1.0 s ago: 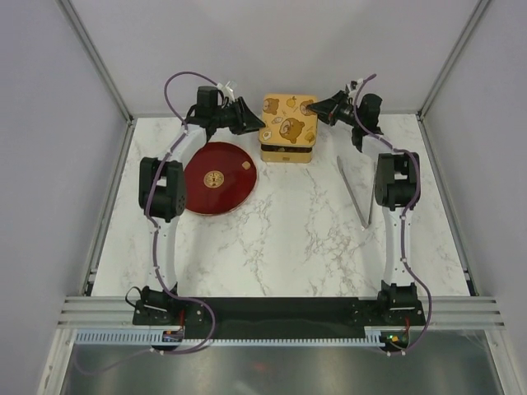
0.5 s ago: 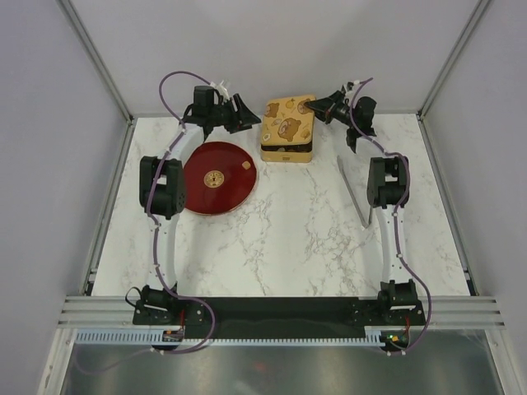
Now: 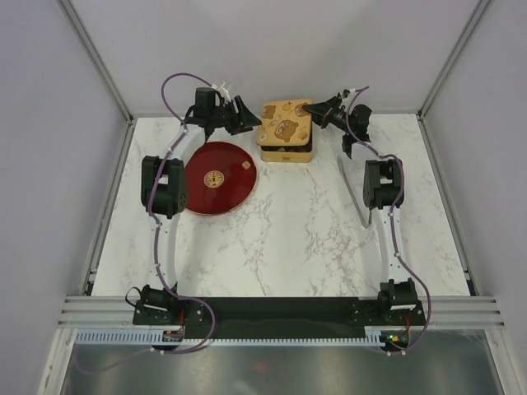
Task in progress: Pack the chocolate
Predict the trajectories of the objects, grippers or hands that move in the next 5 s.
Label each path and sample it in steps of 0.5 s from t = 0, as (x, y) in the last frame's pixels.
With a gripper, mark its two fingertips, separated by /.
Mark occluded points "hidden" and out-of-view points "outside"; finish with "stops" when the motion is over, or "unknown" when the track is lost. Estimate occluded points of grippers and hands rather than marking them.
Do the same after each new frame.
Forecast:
yellow bear-print tin lid: (285, 123) (288, 125) (289, 127) (287, 127) (286, 128) (287, 129) (288, 133) stops
robot's left gripper: (253, 128)/(261, 123) (255, 134)/(263, 129) (260, 134)/(268, 130) (260, 135)/(268, 130) (259, 136)/(266, 132) (259, 136)/(266, 132) (262, 138)/(269, 134) (262, 139)/(269, 135) (264, 140)/(271, 136) stops
robot's right gripper: (301, 109)/(301, 110) (305, 112)/(304, 114) (307, 113)/(307, 114) (305, 113)/(305, 114) (302, 114)/(302, 116) (303, 116)/(302, 118) (310, 115)/(309, 122) (322, 112)/(322, 120) (314, 115)/(321, 123) (307, 130)/(312, 134) (310, 129)/(316, 133)

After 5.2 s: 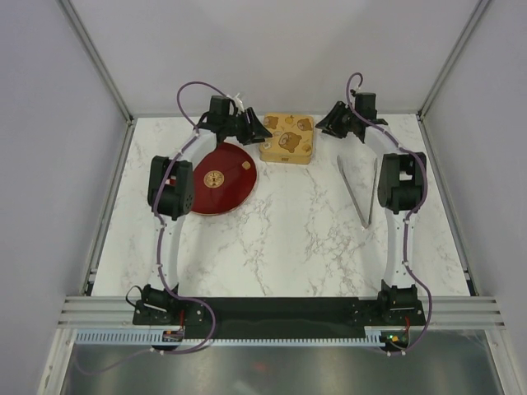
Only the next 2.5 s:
robot's left gripper: (265, 139)/(272, 135) (245, 131)/(255, 126) (243, 159)/(253, 155) (231, 163)/(243, 160) (224, 199)/(241, 202) (225, 204)/(243, 206)
robot's right gripper: (317, 126)/(323, 130) (274, 121)/(274, 121) (265, 133)/(265, 133) (278, 112)/(291, 119) (321, 179)/(343, 179) (319, 199)/(341, 201)

